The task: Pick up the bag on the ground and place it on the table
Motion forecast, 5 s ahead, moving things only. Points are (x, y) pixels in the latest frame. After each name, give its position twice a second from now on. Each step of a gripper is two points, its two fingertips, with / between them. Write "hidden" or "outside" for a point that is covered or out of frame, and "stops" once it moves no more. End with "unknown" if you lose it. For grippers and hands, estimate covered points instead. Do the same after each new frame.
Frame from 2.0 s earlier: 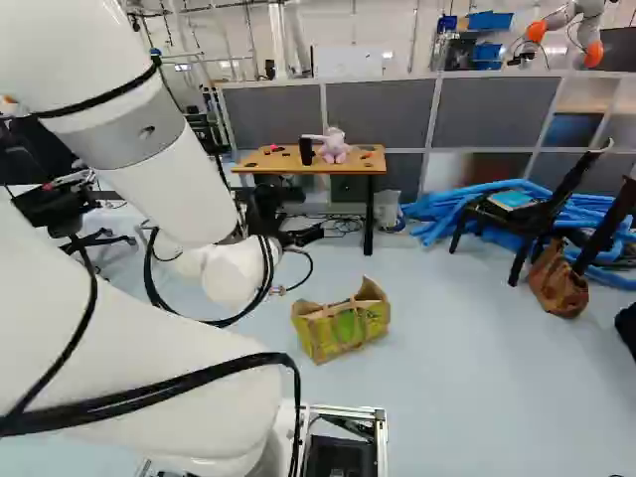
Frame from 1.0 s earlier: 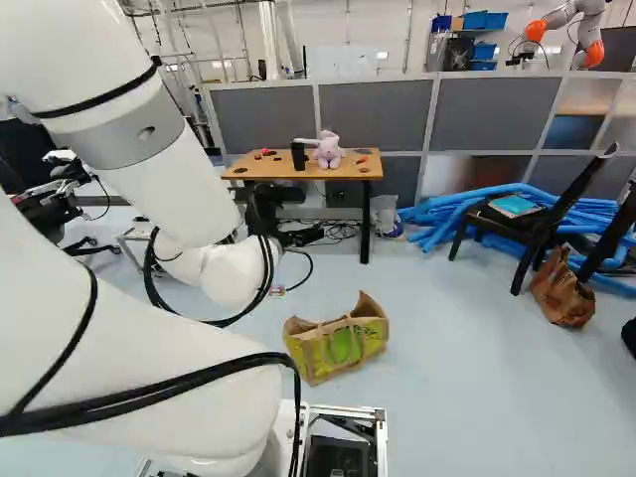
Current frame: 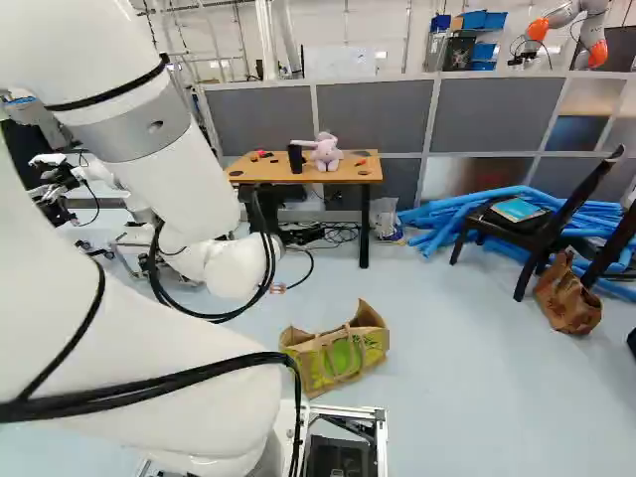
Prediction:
black two-finger gripper: (325, 232)/(249, 234) (331, 232)/(261, 232) (335, 236)/(270, 235) (335, 246)/(276, 243) (331, 263)/(279, 257) (328, 279)/(282, 270) (328, 294)/(287, 280) (329, 303)/(292, 287) (329, 310)/(296, 293) (328, 318)/(301, 299) (326, 326)/(305, 305)

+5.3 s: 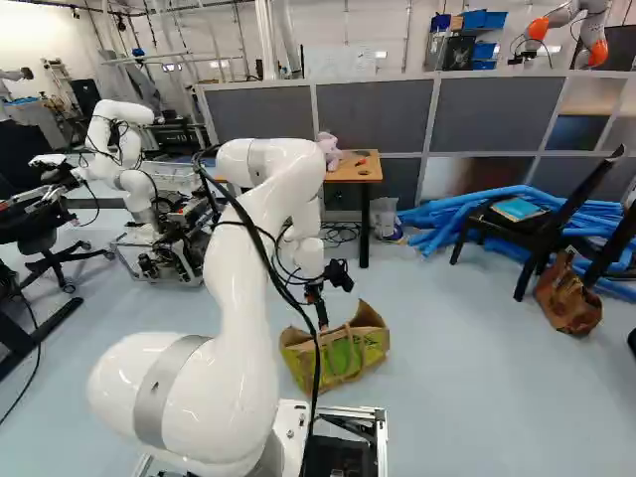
yellow-green tote bag: (334, 351) (334, 351) (334, 351) (334, 351) (334, 351) (334, 351) (334, 349) (333, 347) (333, 344) (331, 337) (330, 331)
black two-finger gripper: (325, 331)/(308, 308) (325, 336)/(309, 313) (326, 341)/(311, 318) (326, 346)/(312, 323) (326, 351)/(314, 329) (326, 355)/(316, 336) (325, 354)/(317, 340) (323, 350)/(318, 341) (321, 346)/(319, 343) (320, 340)/(318, 337) (319, 335)/(317, 332)

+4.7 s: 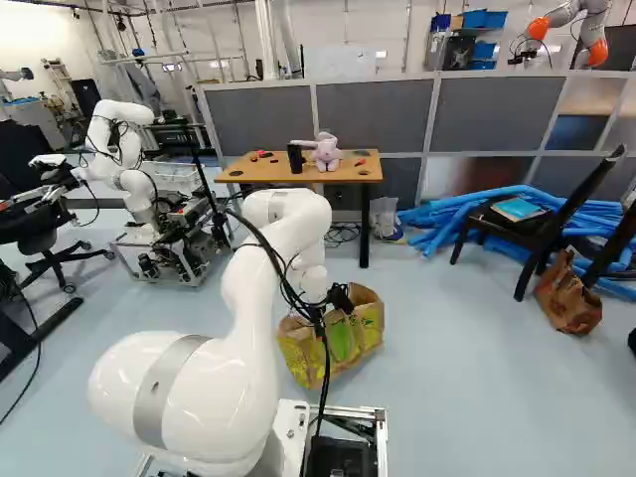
yellow-green tote bag: (331, 335) (330, 329) (329, 324) (329, 318) (329, 312) (328, 306) (328, 299) (327, 292) (327, 285) (325, 276) (322, 268)
black two-finger gripper: (320, 338)/(318, 335) (319, 333)/(317, 330) (319, 328)/(317, 325) (319, 322)/(316, 319) (318, 317)/(315, 314) (317, 312)/(314, 309) (316, 306)/(313, 303) (315, 301)/(312, 298) (315, 295)/(312, 292) (315, 287)/(312, 284) (316, 277)/(313, 275)

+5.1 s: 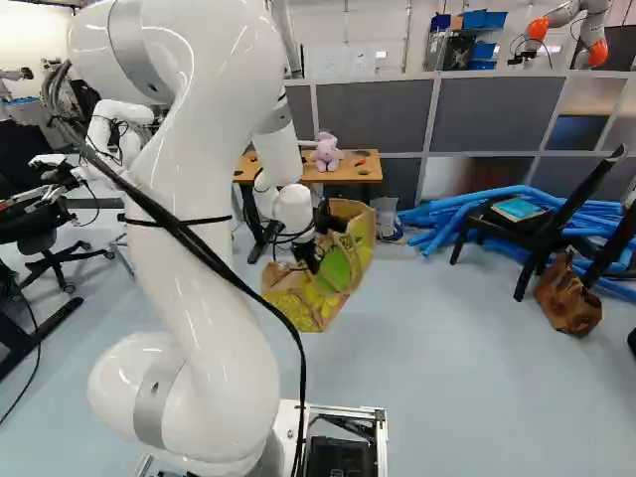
yellow-green tote bag: (321, 266) (318, 258) (317, 248) (316, 239) (314, 230) (312, 222) (310, 214) (308, 206) (306, 199) (305, 191) (305, 184)
black two-finger gripper: (316, 275)/(313, 273) (315, 266)/(312, 264) (313, 258)/(310, 256) (311, 249)/(308, 247) (309, 240)/(306, 238) (306, 234)/(303, 232) (304, 226)/(301, 224) (303, 220)/(301, 218) (303, 213)/(300, 211) (302, 205)/(299, 203) (303, 197)/(300, 195)

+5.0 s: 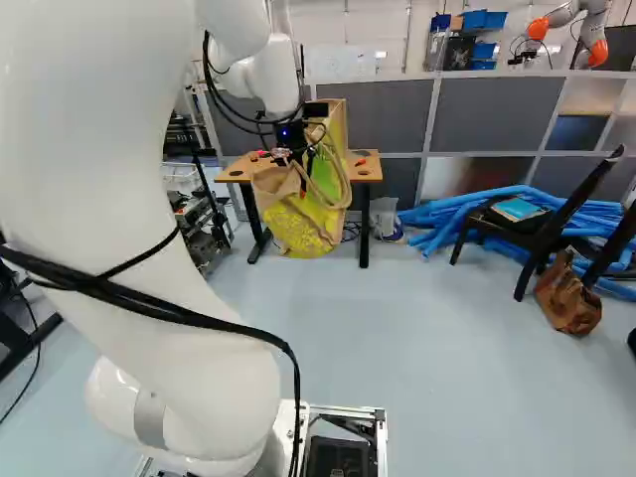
yellow-green tote bag: (305, 184) (305, 176) (304, 167) (306, 157) (308, 148) stops
black two-finger gripper: (303, 197)/(300, 195) (304, 187)/(301, 185) (305, 177)/(302, 175) (307, 164)/(304, 162) (310, 151)/(306, 149) stops

